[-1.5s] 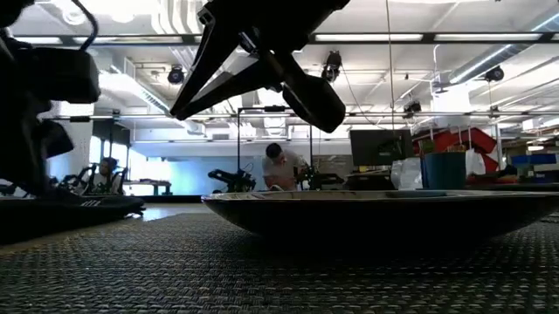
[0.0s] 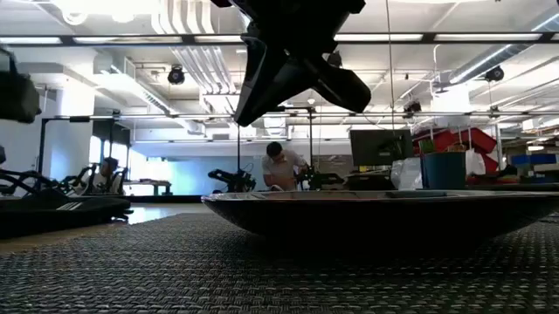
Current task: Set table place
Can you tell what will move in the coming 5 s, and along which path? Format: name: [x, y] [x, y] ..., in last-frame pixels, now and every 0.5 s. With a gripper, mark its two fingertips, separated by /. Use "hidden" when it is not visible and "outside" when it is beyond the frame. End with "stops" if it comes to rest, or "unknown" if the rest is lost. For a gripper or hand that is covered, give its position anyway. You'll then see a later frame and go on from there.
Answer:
left gripper: outside outside outside outside outside outside outside outside [35, 109]/[61, 135] [135, 113]/[144, 136] [174, 85]/[177, 112]
right gripper: [236, 122]/[243, 126] [236, 122]/[243, 126] [237, 122]/[244, 126] [238, 121]/[245, 126] [238, 122]/[246, 126] [239, 123]/[247, 126] [239, 116]/[247, 120] [258, 109]/[266, 112] [353, 101]/[358, 102] [383, 120]/[393, 118] [411, 154]/[434, 146]

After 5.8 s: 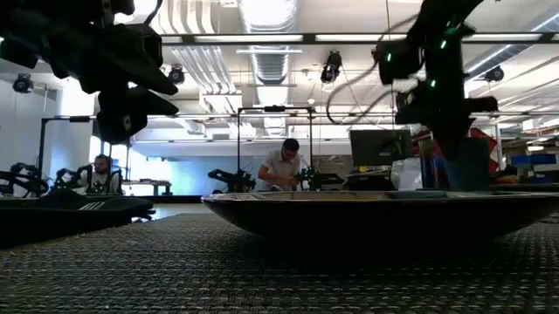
blue cup: [467, 166] [489, 161] [494, 167] [488, 170] [483, 171] [480, 172] [480, 172] [480, 172] [480, 172] [473, 172] [467, 173]
dark woven placemat: [301, 263] [301, 263] [301, 263] [301, 263] [301, 263] [301, 263] [301, 263] [301, 263] [295, 263] [286, 263] [281, 263]
glossy black plate: [384, 219] [384, 219] [384, 219] [384, 219] [384, 219] [384, 219] [384, 219] [384, 219] [363, 219] [317, 219] [290, 219]
metal spoon: hidden hidden hidden hidden hidden hidden hidden hidden [549, 203] [524, 206] [509, 207]
left gripper: [176, 91]/[178, 111] [172, 89]/[175, 110] [166, 88]/[170, 110] [158, 99]/[164, 116] [150, 118]/[159, 125] [161, 151]/[169, 151] [191, 200]/[197, 195] [188, 220]/[195, 215] [174, 221]/[180, 216] [152, 220]/[158, 216] [140, 220]/[146, 216]
right gripper: [448, 159]/[454, 160] [464, 149]/[471, 150] [467, 154]/[474, 154] [457, 140]/[466, 141] [445, 116]/[457, 118] [438, 101]/[452, 104] outside outside outside outside outside

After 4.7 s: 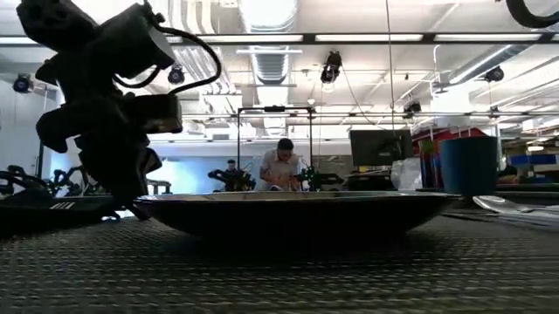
blue cup: [469, 173] [466, 173] [466, 173] [466, 173] [466, 173] [466, 173] [466, 173] [466, 173] [466, 173] [459, 173] [450, 173]
glossy black plate: [297, 219] [286, 219] stops
left gripper: [143, 220]/[149, 216] [138, 220]/[144, 216] [163, 160]/[169, 157] outside outside outside outside [74, 121]/[92, 117] [96, 92]/[109, 88] [110, 73]/[121, 69] [110, 74]/[121, 70]
right gripper: outside outside outside [372, 85]/[381, 91] [354, 92]/[363, 97] [341, 97]/[350, 101] [372, 89]/[384, 92] [407, 99]/[427, 96] [429, 130]/[452, 126] [435, 146]/[448, 146] [424, 139]/[434, 140]

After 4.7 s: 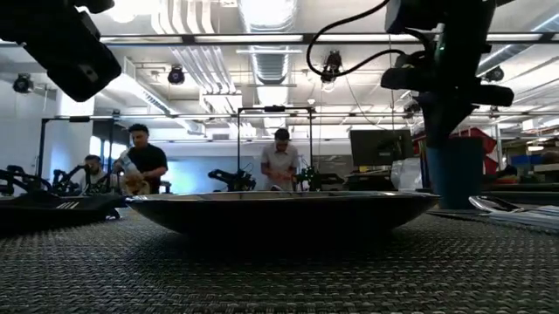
blue cup: [455, 173] [447, 173] stops
left gripper: [110, 73]/[121, 69] [111, 75]/[121, 71] [113, 75]/[122, 71] [115, 75]/[124, 71] [118, 74]/[127, 71] [118, 74]/[127, 71] [118, 74]/[127, 71] [141, 64]/[149, 61] [159, 56]/[166, 53] outside outside
right gripper: [433, 147]/[439, 148] [418, 134]/[430, 135] [441, 141]/[454, 143] [489, 164]/[500, 165] [537, 186]/[547, 187] [524, 196]/[534, 197] [512, 206]/[521, 208] outside outside outside outside

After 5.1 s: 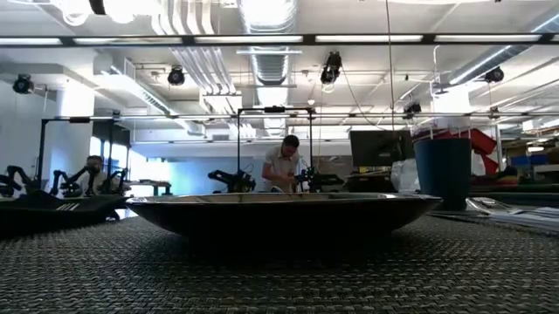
left gripper: outside outside outside [116, 0]/[121, 2] [117, 3]/[121, 7] [117, 7]/[121, 13] [118, 11]/[121, 19] [122, 25]/[125, 33] [127, 41]/[130, 49] [126, 59]/[128, 67] [127, 61]/[129, 68]
right gripper: outside outside outside outside outside outside outside outside [437, 27]/[436, 32] [431, 43]/[431, 49] [428, 88]/[428, 93]

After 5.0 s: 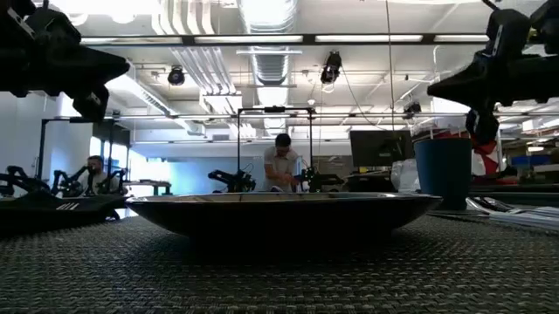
left gripper: [127, 61]/[129, 68] [129, 69]/[132, 75] [130, 77]/[133, 83] [132, 85]/[134, 91] [133, 94]/[134, 99] [134, 99]/[134, 104] [134, 103]/[134, 108] [134, 106]/[134, 111] stops

